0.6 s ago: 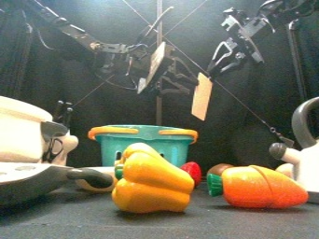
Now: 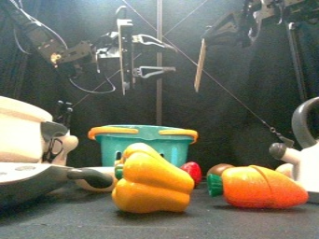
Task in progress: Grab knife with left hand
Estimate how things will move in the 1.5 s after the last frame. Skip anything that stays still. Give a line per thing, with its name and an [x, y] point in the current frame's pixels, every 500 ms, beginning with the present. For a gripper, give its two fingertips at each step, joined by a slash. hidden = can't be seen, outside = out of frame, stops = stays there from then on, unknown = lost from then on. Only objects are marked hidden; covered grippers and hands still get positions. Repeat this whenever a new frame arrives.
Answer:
flat wooden knife: [200, 65] [192, 36] [191, 30] [191, 24]
left gripper: [177, 50]/[175, 69] [174, 52]/[178, 71] [178, 50]/[179, 61] [181, 48]/[181, 51]
right gripper: [203, 38]/[205, 42] [198, 9]/[200, 13] [197, 5]/[200, 8] [197, 1]/[200, 3]

